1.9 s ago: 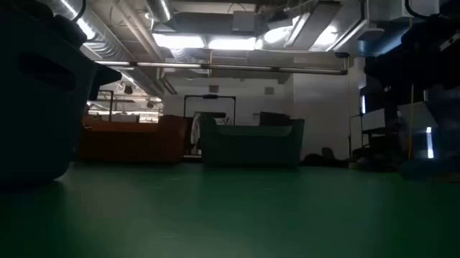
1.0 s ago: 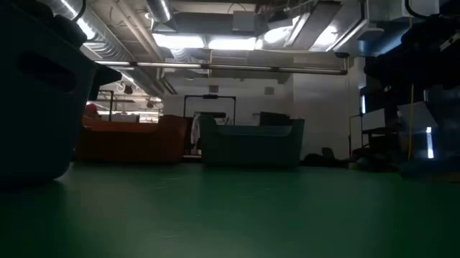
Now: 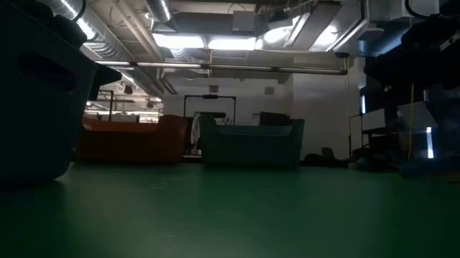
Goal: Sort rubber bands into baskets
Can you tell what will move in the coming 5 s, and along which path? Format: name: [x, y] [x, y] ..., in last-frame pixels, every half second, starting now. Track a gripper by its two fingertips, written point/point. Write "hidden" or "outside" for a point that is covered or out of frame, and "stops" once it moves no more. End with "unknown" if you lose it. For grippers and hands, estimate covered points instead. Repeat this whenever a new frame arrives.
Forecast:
robot's left gripper: [119, 76]/[119, 76] [119, 76]/[119, 76] [119, 76]/[119, 76] [119, 76]/[119, 76] [119, 76]/[119, 76] [124, 59]/[124, 59] [120, 16]/[120, 15] [127, 25]/[126, 25] [126, 25]/[126, 25] [124, 16]/[124, 16] [124, 15]/[124, 15]
robot's right gripper: [367, 66]/[367, 67] [367, 66]/[367, 67] [366, 67]/[365, 67] [367, 66]/[367, 67] [367, 66]/[367, 67] [366, 64]/[365, 64] [365, 43]/[364, 44] [349, 73]/[349, 74] [378, 86]/[378, 86] [407, 115]/[410, 122] [418, 145]/[420, 149]

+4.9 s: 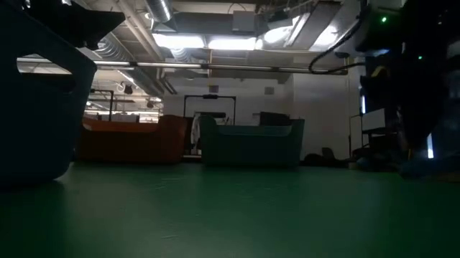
blue rubber band: [430, 168] [414, 159] [398, 150] [364, 129] [319, 100] [282, 77] [280, 93] [279, 119] hidden hidden hidden
robot's left gripper: [124, 15]/[124, 15] [124, 15]/[124, 15] [124, 15]/[124, 15] [124, 15]/[124, 15] [120, 5]/[120, 5] [118, 1]/[118, 1] stops
robot's right gripper: [415, 139]/[418, 145] [422, 161]/[423, 162] [395, 152]/[395, 152] [335, 99]/[335, 100] [299, 71]/[299, 71] [271, 41]/[272, 41] [274, 65]/[274, 65] [270, 99]/[270, 99] [275, 107]/[280, 106] [301, 94]/[306, 95] [335, 98]/[340, 97]

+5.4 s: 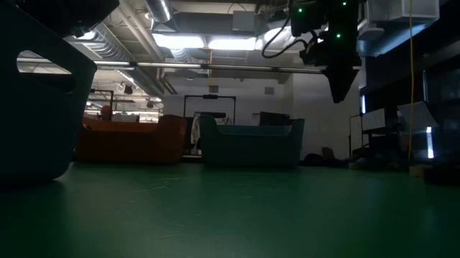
blue rubber band: [372, 163] [372, 163] [372, 163] [372, 163] [372, 163] [372, 163] [366, 156] [350, 138] [338, 118] [318, 92] [297, 87]
robot's right gripper: [339, 96]/[343, 94] [363, 130]/[366, 125] [362, 149]/[368, 143] [361, 158]/[369, 154] [358, 163]/[366, 159] [359, 160]/[359, 159] [352, 145]/[352, 145] [341, 111]/[341, 111] [329, 84]/[329, 85] [310, 57]/[311, 58] [289, 53]/[289, 54]

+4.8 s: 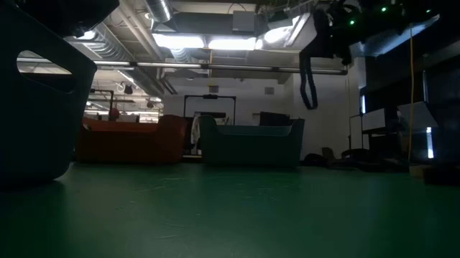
blue rubber band: [308, 80] [280, 97] [278, 110] hidden hidden hidden hidden hidden hidden hidden hidden
dark brown rubber band: [379, 166] [379, 166] [379, 166] [379, 166] [379, 166] [379, 166] [379, 166] [379, 166] [379, 166] [370, 155] [347, 132]
robot's right gripper: [300, 48]/[300, 49] [279, 63]/[279, 63] [274, 79]/[278, 82] [276, 84]/[283, 90] [303, 84]/[310, 89] [331, 101]/[337, 104] [344, 132]/[350, 133] [363, 151]/[370, 150] [363, 161]/[369, 159] [361, 155]/[362, 155] [332, 103]/[332, 103]

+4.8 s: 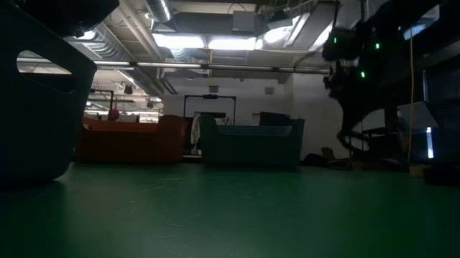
dark brown rubber band: [360, 143] [326, 116] [292, 89] [259, 66] [237, 52] [219, 41] [216, 43] [216, 48] [197, 65] [178, 83] [158, 105]
robot's left gripper: [118, 0]/[118, 0] [119, 3]/[119, 3] [132, 18]/[132, 18] [158, 28]/[157, 25] [179, 33]/[179, 27] [195, 41]/[195, 35] [214, 54]/[214, 50] [219, 48]/[219, 47] [215, 48]/[216, 48] [180, 54]/[180, 55] [154, 87]/[155, 87]
robot's right gripper: [343, 124]/[343, 124] [313, 83]/[313, 83] [282, 39]/[282, 40] [248, 16]/[248, 16] [226, 1]/[226, 1] outside outside outside outside/[214, 2] outside/[213, 9] [213, 11]/[215, 26]

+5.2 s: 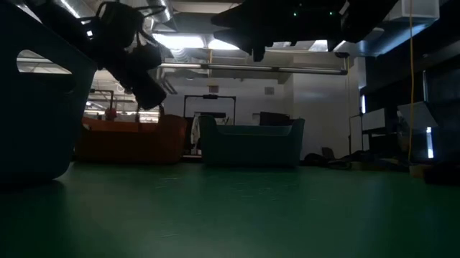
small brown rubber band: [339, 164] [339, 164] [339, 164] [339, 164] [339, 164] [339, 164] [339, 164] [338, 163] [335, 160] [299, 127] [250, 87]
robot's left gripper: [150, 91]/[151, 92] [148, 108]/[152, 114] [154, 85]/[158, 90] [164, 83]/[167, 85] [164, 83]/[167, 85] [164, 83]/[167, 85] [164, 83]/[167, 85] [164, 83]/[167, 85] [164, 83]/[167, 85] [168, 82]/[170, 83] [191, 62]/[189, 59]
robot's right gripper: [213, 11]/[215, 27] [213, 11]/[215, 27] [213, 13]/[215, 28] [226, 35]/[231, 46] [286, 66]/[292, 68] [318, 111]/[326, 109] [336, 146]/[345, 143] [340, 161]/[349, 155] [343, 156]/[343, 155] [306, 124]/[306, 124] [247, 82]/[247, 82]

